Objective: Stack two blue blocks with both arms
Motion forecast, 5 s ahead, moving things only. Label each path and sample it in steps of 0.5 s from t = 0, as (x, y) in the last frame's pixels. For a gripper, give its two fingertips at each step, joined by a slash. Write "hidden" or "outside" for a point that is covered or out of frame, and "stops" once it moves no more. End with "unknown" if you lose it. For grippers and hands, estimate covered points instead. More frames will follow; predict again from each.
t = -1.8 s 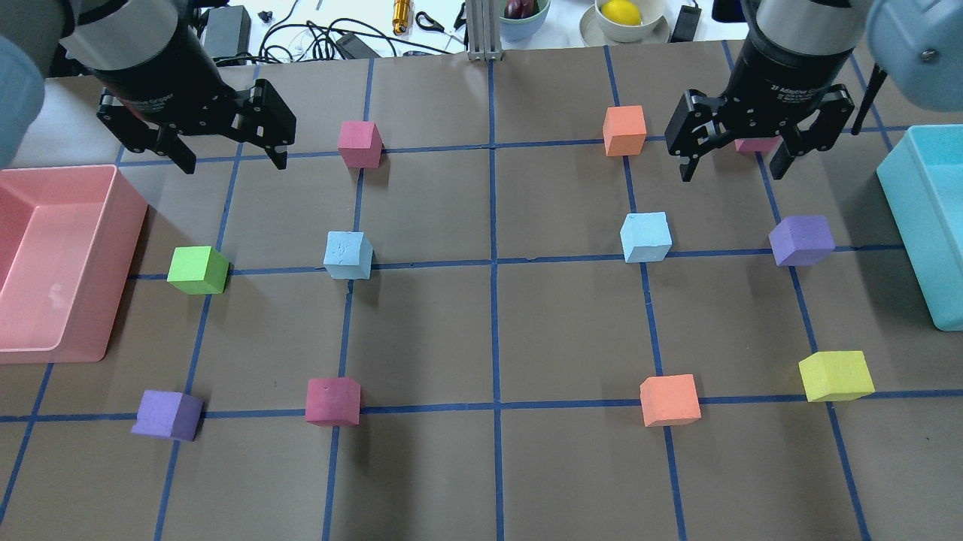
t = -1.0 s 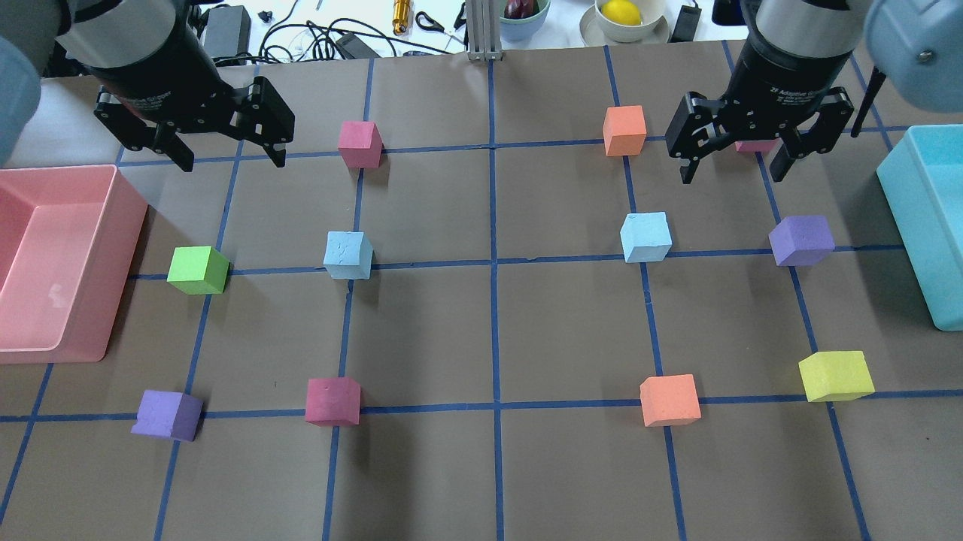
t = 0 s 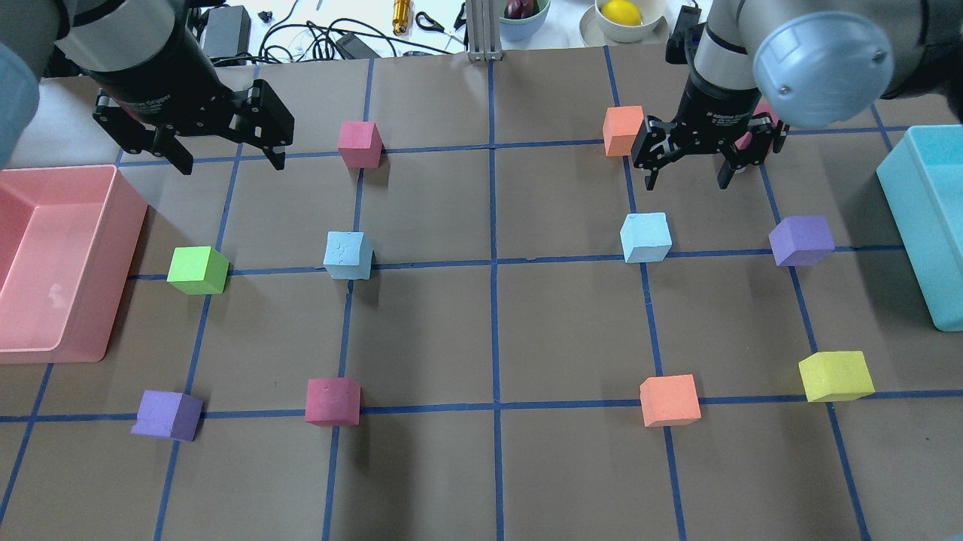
light blue block: (645, 236) (645, 236) (645, 236) (645, 236) (647, 236) (607, 225) (555, 223) (513, 234) (497, 240) stops
robot's left gripper: (195, 168)/(279, 162) (198, 171)/(281, 166) (198, 171)/(281, 166) (199, 171)/(281, 166) (199, 171)/(281, 166) (198, 171)/(281, 166) (196, 171)/(279, 166) (197, 172)/(280, 167) (211, 176)/(290, 173) (243, 197)/(313, 195) (280, 218)/(341, 215)
robot's right gripper: (653, 186)/(720, 184) (636, 215)/(696, 215) (629, 232)/(685, 232) (624, 242)/(678, 242) (627, 235)/(667, 235) (606, 223)/(639, 224) (535, 217)/(568, 221) (494, 231)/(526, 234) (482, 239)/(514, 241) (480, 238)/(512, 240) (470, 232)/(520, 236)

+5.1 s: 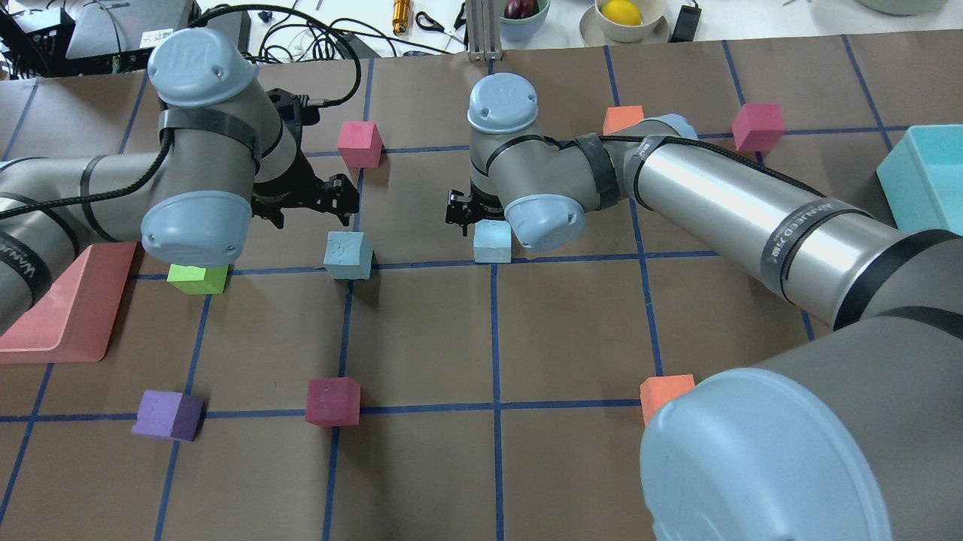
light blue block: (348, 254) (348, 254) (348, 254) (349, 250) (400, 197) (458, 186) (484, 206) (489, 214) stops
robot's left gripper: (285, 222)/(345, 219) (306, 229)/(361, 226) (321, 246)/(372, 244) (336, 245)/(366, 244) (381, 192)/(414, 188) (441, 181)/(472, 176) (468, 201)/(497, 197) (476, 210)/(504, 206) (472, 214)/(510, 209) (434, 174)/(494, 168) (291, 136)/(361, 134)
robot's right gripper: (470, 230)/(521, 235) (489, 203)/(543, 209) (566, 170)/(625, 175) (625, 156)/(689, 165) (642, 159)/(712, 168) (655, 160)/(731, 168) (661, 169)/(739, 174) (677, 173)/(756, 179) (692, 171)/(771, 176) (683, 179)/(763, 182) (684, 193)/(765, 195)

